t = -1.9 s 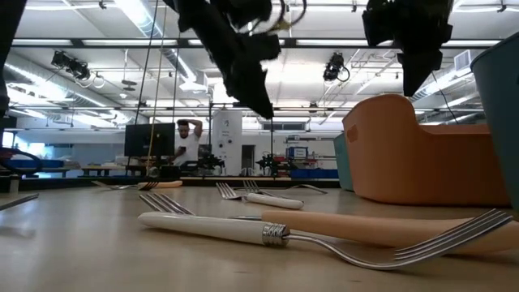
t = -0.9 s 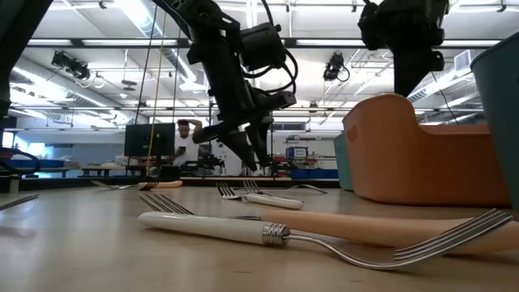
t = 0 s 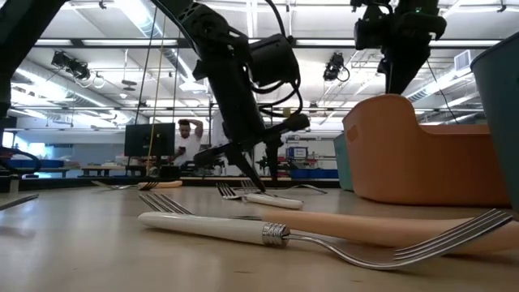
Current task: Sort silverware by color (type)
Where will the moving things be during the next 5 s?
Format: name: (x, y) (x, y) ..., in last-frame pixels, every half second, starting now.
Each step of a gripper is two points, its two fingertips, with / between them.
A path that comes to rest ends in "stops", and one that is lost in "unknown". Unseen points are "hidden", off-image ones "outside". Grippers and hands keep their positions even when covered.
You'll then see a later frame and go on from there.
all-metal silver fork: (264, 192) (254, 193) stops
all-metal silver fork: (135, 187) (135, 187) (135, 187) (135, 187) (135, 187) (135, 187) (135, 187) (130, 186) (134, 180) (156, 158) (201, 95)
robot's left gripper: (265, 193)/(276, 188) (243, 196)/(255, 193) (220, 174)/(231, 173) (172, 156)/(183, 158) (153, 157)/(162, 162) (150, 169)/(156, 175) (146, 179)/(152, 185) (148, 179)/(152, 184) (143, 175)/(144, 176) (149, 150)/(149, 150) (205, 71)/(206, 71)
robot's right gripper: (391, 101)/(389, 104) (383, 101)/(381, 104) (379, 100)/(378, 103) (379, 100)/(377, 103) (378, 100)/(376, 103) (378, 100)/(377, 103) (378, 100)/(377, 103) (376, 99)/(375, 102) (372, 98)/(371, 101) (360, 94)/(360, 97) (355, 94)/(355, 98)

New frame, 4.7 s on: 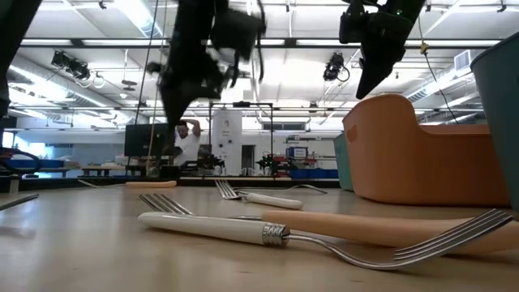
all-metal silver fork: (166, 146) (224, 61) hidden hidden hidden hidden hidden hidden hidden hidden hidden
robot's left gripper: (170, 126)/(170, 126) (220, 33)/(220, 33) outside outside outside outside outside outside (267, 33)/(270, 29) (256, 92)/(258, 91) (260, 105)/(261, 103)
robot's right gripper: (358, 95)/(358, 98) (347, 85)/(349, 89) outside outside outside outside outside outside outside outside outside

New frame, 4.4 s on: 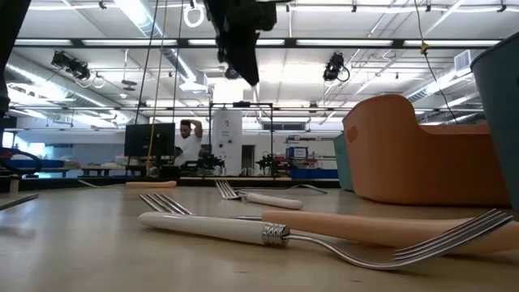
white-handled fork: (261, 197) (261, 197) (261, 197) (261, 197) (261, 197) (261, 197) (267, 198) (269, 198) (301, 138) (367, 38) (388, 30)
robot's left gripper: (255, 85)/(257, 83) (258, 107)/(260, 105) (263, 99)/(261, 97) (262, 109)/(260, 107) (242, 185)/(234, 186) (246, 185)/(238, 187) (254, 204)/(246, 208) (243, 221)/(240, 222) (267, 160)/(264, 161) (362, 25)/(363, 23) (384, 37)/(386, 34)

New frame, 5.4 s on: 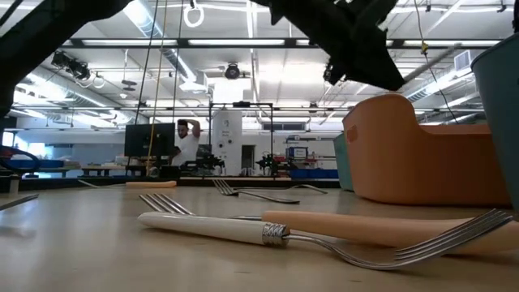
robot's left gripper: (395, 87)/(399, 84) (372, 81)/(379, 75) (286, 22)/(288, 15) outside (241, 16)/(243, 10) (248, 73)/(249, 70) (257, 108)/(254, 104) (234, 142)/(228, 137) (243, 176)/(236, 174) (258, 178)/(250, 178) (254, 196)/(245, 196)
robot's right gripper: outside outside outside outside/(320, 2) (307, 16)/(308, 23) (311, 44)/(313, 49) (318, 52)/(320, 58) (341, 25)/(342, 31) (339, 34)/(341, 40) (342, 42)/(343, 48) (343, 45)/(345, 51)

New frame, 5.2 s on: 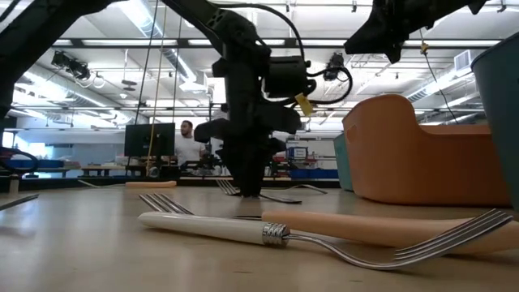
all-metal silver fork: (256, 194) (249, 180) (241, 165) (268, 94) (298, 38) (312, 14) (312, 16) (319, 16) hidden hidden hidden
robot's left gripper: (248, 212)/(239, 213) (246, 208)/(244, 208) (247, 169)/(247, 169) (266, 95)/(266, 95) (311, 15)/(311, 14) (318, 2)/(319, 1) (317, 7)/(318, 6) (316, 10)/(319, 6) (266, 38)/(269, 33) (244, 62)/(247, 59) (246, 61)/(249, 58)
robot's right gripper: (344, 46)/(345, 52) (344, 46)/(345, 52) (351, 17)/(352, 24) outside/(361, 5) (342, 6)/(343, 14) outside/(324, 2) outside/(314, 3) outside outside outside outside

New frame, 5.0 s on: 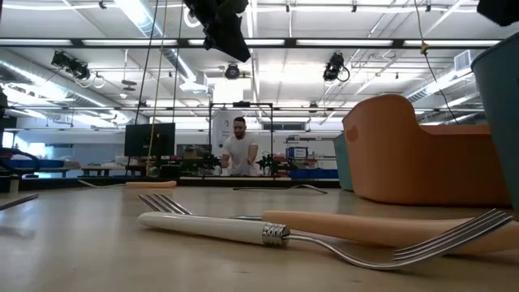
peach-handled fork: (16, 202) (16, 202) (16, 202) (16, 202) (16, 202) (16, 202) (16, 202) (25, 193) (83, 155) (140, 116) (187, 85)
robot's left gripper: (246, 61)/(249, 58) (230, 68)/(231, 65) (201, 91)/(201, 89) (145, 111)/(143, 107) (78, 112)/(75, 109) outside outside outside outside outside (244, 79)/(246, 77)
robot's right gripper: outside outside outside (397, 51)/(405, 68) (415, 66)/(418, 83) (428, 77)/(429, 91) (434, 77)/(435, 92) (435, 78)/(436, 92) (438, 78)/(437, 93) (425, 73)/(424, 88) outside/(343, 19)

